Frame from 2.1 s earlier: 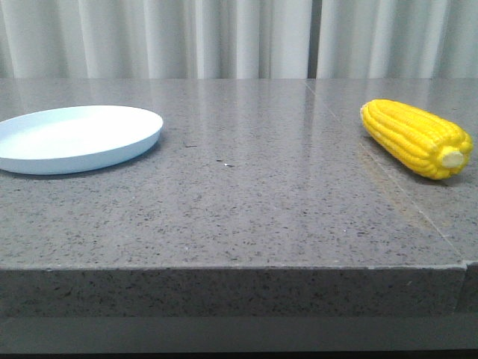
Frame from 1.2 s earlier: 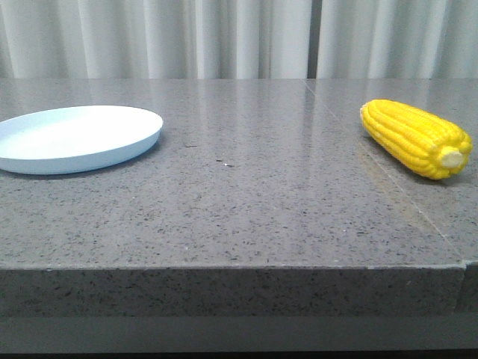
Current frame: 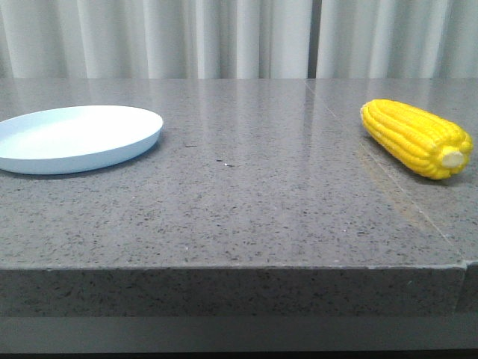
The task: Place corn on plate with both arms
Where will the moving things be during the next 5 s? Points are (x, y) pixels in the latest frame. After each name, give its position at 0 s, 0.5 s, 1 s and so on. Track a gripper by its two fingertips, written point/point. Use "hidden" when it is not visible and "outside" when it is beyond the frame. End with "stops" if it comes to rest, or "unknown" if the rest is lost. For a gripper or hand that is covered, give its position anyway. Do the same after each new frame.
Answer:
light blue plate: (73, 139) (73, 139) (73, 139) (73, 139) (73, 139) (75, 140) (89, 124) (134, 89) (220, 144) (223, 156) (223, 156)
left gripper: outside outside outside outside (24, 135)/(33, 132) (13, 139)/(22, 137) (12, 121)/(20, 118) (54, 70)/(64, 70) (134, 121)/(148, 120) (120, 110)/(150, 105) outside

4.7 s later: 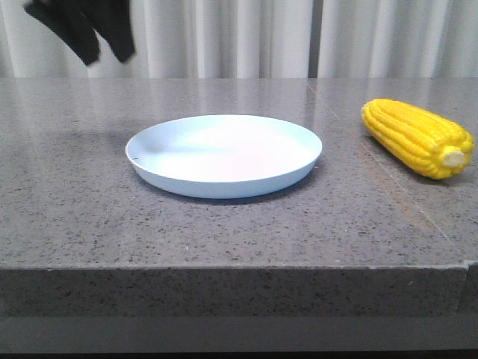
yellow corn cob: (417, 138) (417, 138) (417, 138) (417, 138) (417, 138) (417, 138) (419, 138) (394, 98) (318, 74) (243, 137) (242, 138)
right gripper: outside outside outside outside outside outside (397, 116)/(460, 116) (361, 102)/(413, 91) (283, 79)/(333, 67) (211, 135)/(261, 124) (204, 89)/(274, 87)

